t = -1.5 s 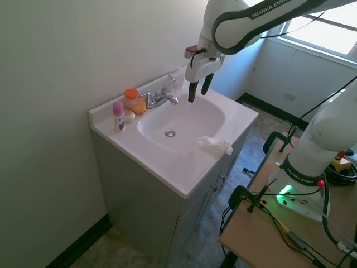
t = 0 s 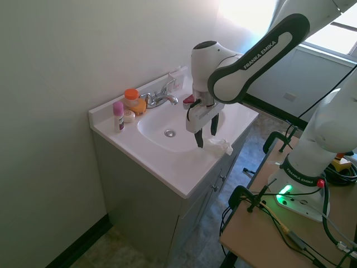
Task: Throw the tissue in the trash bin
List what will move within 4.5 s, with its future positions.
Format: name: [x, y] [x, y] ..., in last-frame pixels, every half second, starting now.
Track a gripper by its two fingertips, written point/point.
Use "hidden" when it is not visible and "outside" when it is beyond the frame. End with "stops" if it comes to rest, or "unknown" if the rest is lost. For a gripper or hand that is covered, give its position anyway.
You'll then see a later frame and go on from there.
crumpled white tissue: [215, 145] [215, 145] [216, 145] [217, 144] [215, 137] [216, 94] [224, 64] [228, 67] hidden hidden
robot gripper: [201, 147]/[214, 135] [198, 149]/[211, 138] [199, 147]/[207, 139] [202, 144]/[205, 140] [201, 132]/[203, 129] [204, 85]/[207, 83] [220, 52]/[223, 52] [226, 60]/[229, 61] [220, 72]/[224, 73] [215, 84]/[218, 86]

